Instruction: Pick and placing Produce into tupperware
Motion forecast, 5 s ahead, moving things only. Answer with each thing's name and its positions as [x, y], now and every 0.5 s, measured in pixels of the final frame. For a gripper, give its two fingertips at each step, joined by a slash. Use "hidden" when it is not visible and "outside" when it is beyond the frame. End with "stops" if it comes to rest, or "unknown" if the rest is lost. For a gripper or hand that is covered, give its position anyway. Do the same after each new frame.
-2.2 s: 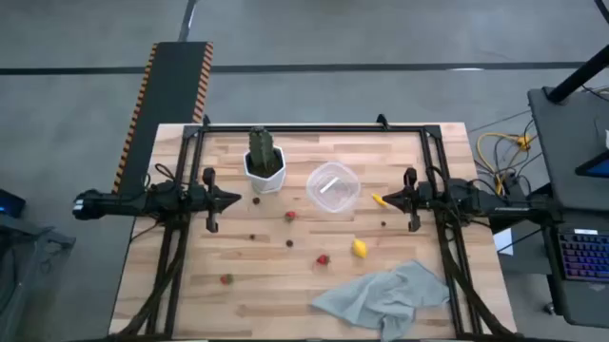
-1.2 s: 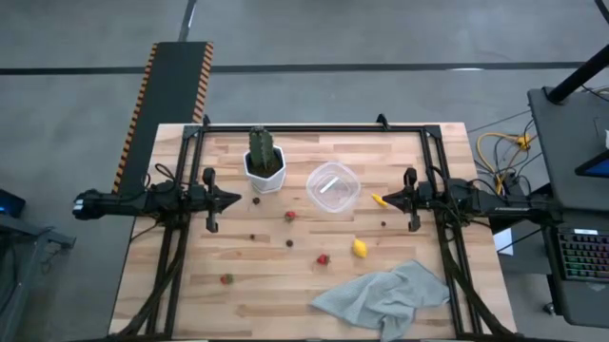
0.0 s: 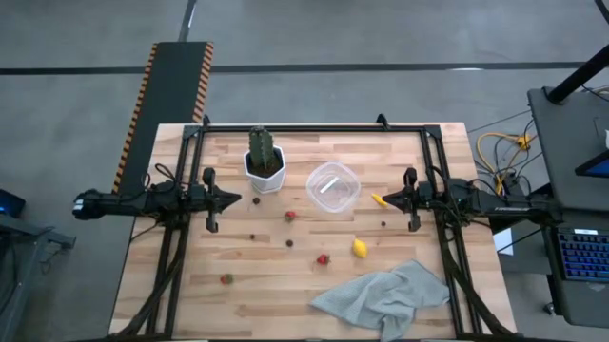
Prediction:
robot's left gripper: [242, 199]/[242, 199] [242, 199]/[242, 199] [242, 198]/[242, 198] [242, 196]/[242, 196] [241, 195]/[241, 195] [239, 185]/[240, 188] [250, 181]/[251, 192] stops
robot's right gripper: [382, 198]/[382, 198] [382, 198]/[382, 198] [382, 198]/[382, 198] [382, 196]/[382, 196] [382, 195]/[382, 195] [387, 186]/[388, 182] [379, 184]/[383, 173] [376, 185]/[380, 175] [378, 196]/[383, 188] [378, 203]/[384, 195] [378, 205]/[384, 197]

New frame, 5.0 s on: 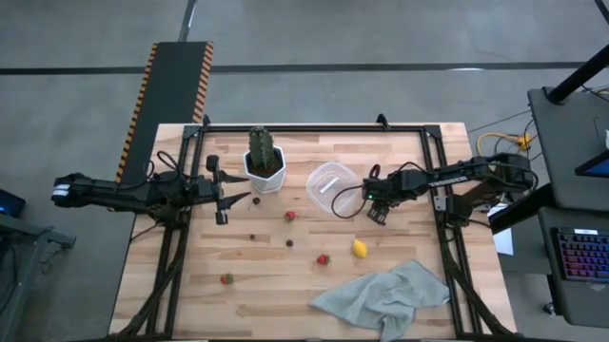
robot's right gripper: [378, 205]/[384, 197] [380, 204]/[384, 198] [382, 202]/[382, 201] [378, 196]/[378, 196] [357, 184]/[357, 184] [340, 177]/[340, 177] [338, 175]/[338, 175] [335, 178]/[336, 175] [340, 178]/[341, 173] [364, 190]/[366, 186] [384, 217]/[385, 213]

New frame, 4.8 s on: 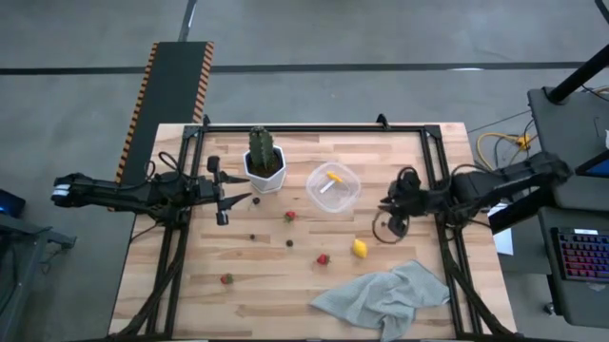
robot's right gripper: [379, 206]/[381, 202] [386, 222]/[388, 219] [388, 231]/[391, 224] [383, 229]/[388, 221] [382, 226]/[387, 218] [383, 224]/[387, 217] [382, 224]/[386, 217] [383, 225]/[387, 217] [385, 223]/[386, 221] stops

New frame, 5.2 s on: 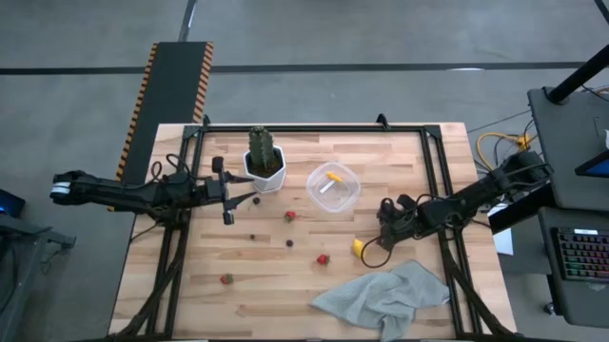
robot's right gripper: [381, 222]/[382, 221] [368, 208]/[369, 207] [351, 181]/[351, 180] [344, 186]/[345, 185] [343, 189]/[344, 187] [343, 189]/[344, 186] [339, 195]/[340, 191] [373, 225]/[374, 219] [377, 246]/[381, 228] [369, 239]/[380, 223] [362, 249]/[378, 236]

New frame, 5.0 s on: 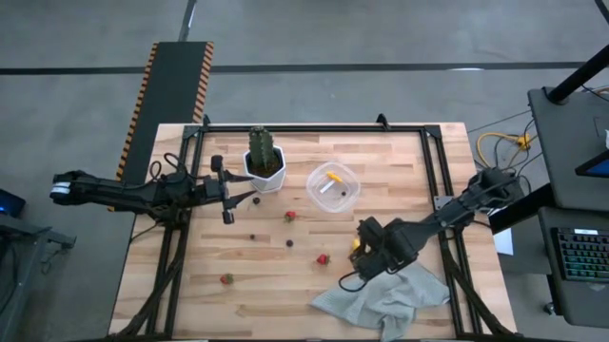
robot's right gripper: [362, 249]/[378, 236] [355, 254]/[372, 244] [352, 252]/[369, 242] [352, 252]/[369, 243] [353, 251]/[367, 244] [356, 251]/[366, 245] [357, 252]/[366, 246] [358, 252]/[367, 245] [349, 239]/[359, 232] [342, 217]/[351, 209] [338, 190]/[345, 181]

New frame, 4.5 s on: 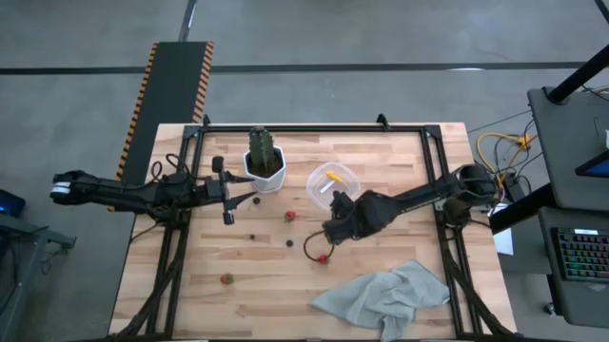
yellow lemon: hidden hidden hidden [328, 178] [328, 180] [329, 182] [329, 184] [326, 187] [322, 190] stops
robot's right gripper: [342, 217]/[351, 209] [338, 190]/[345, 181] [327, 180]/[333, 171] [328, 186]/[333, 178] [327, 191]/[332, 182] [327, 193]/[332, 185] [327, 193]/[332, 185] [325, 194]/[332, 183] [324, 188]/[330, 176] [349, 238]/[349, 220] [346, 268]/[346, 251]

